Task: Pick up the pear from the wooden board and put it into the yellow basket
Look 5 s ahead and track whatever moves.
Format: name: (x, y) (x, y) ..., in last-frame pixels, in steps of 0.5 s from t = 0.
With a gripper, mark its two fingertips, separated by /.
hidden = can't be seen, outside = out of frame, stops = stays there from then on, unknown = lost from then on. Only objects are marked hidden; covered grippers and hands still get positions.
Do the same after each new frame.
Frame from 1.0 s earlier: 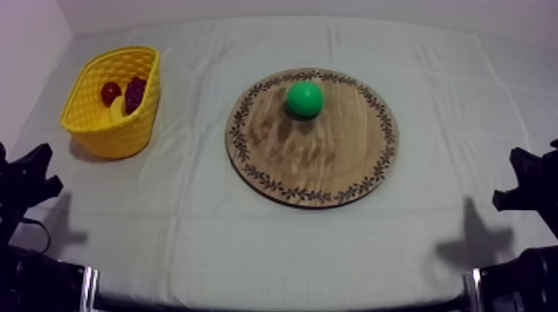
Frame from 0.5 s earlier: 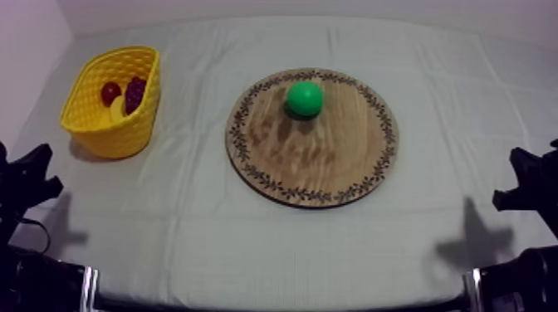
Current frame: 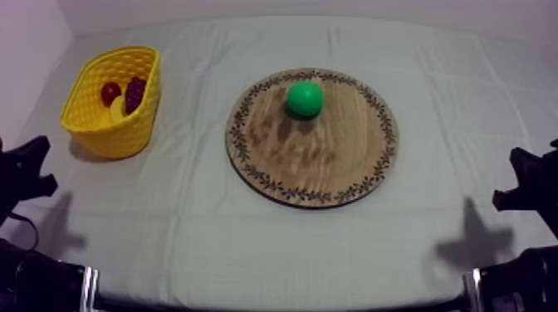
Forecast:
robot's left gripper: (49, 143)/(49, 143) (59, 53)/(59, 53) outside outside (283, 6)/(283, 6) (290, 14)/(290, 14) (293, 19)/(293, 19) (260, 31)/(308, 22) (256, 54)/(312, 46) (268, 89)/(320, 84) (280, 104)/(325, 101)

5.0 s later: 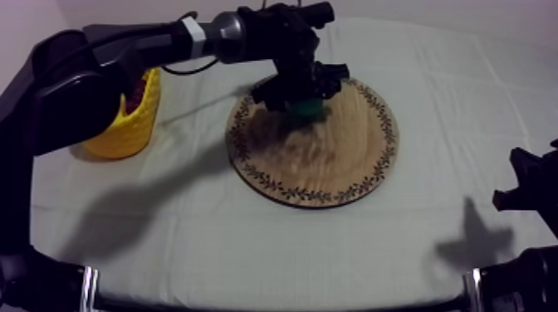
green pear: (304, 99) (310, 100) (296, 90) (215, 53) (133, 52) (94, 86) (94, 111) (100, 127) stops
robot's left gripper: (280, 104)/(325, 101) (289, 97)/(324, 95) (276, 87)/(310, 86) (212, 47)/(249, 44) (108, 41)/(143, 36) (85, 101)/(118, 97) (78, 101)/(122, 91) (73, 83)/(103, 73) (53, 89)/(55, 88) (49, 149)/(49, 149) (51, 154)/(51, 154)

